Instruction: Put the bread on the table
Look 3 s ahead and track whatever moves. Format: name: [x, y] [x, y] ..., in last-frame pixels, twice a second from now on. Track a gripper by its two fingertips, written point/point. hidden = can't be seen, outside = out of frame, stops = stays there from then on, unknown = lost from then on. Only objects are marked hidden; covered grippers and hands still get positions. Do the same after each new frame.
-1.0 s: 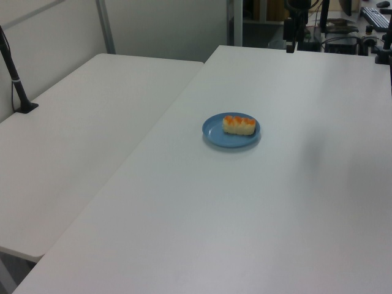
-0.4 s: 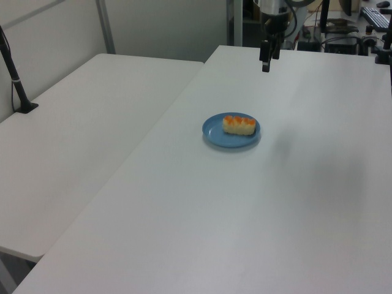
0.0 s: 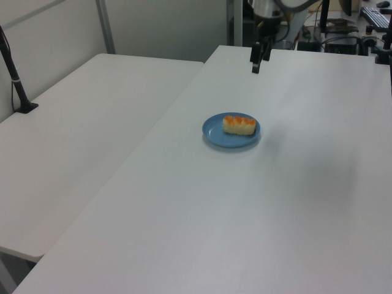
bread: [239, 125] [239, 125] [236, 124] [247, 102] [266, 150] [279, 177] [282, 179]
gripper: [265, 63]/[256, 74] [240, 105]/[229, 118] [230, 123]/[225, 130] [239, 102]/[237, 105] [258, 151]/[256, 155] [273, 168]/[266, 183] [264, 136]/[254, 152]

